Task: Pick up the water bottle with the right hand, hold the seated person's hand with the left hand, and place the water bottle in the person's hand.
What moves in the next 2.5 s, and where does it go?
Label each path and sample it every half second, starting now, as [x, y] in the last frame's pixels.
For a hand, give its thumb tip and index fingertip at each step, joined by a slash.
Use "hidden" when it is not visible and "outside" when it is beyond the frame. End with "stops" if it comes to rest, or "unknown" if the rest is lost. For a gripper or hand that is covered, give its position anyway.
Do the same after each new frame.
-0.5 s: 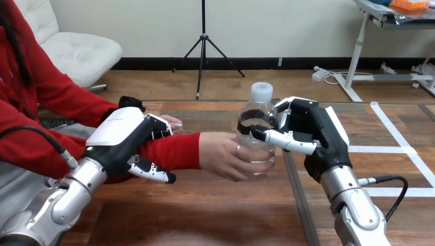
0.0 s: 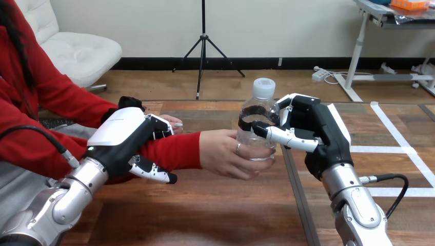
left robot hand: [175, 179]/[172, 137] [176, 180]/[174, 137] [178, 180]/[176, 137] [180, 181]/[178, 138] [184, 182]/[184, 137] [191, 182]/[192, 136]

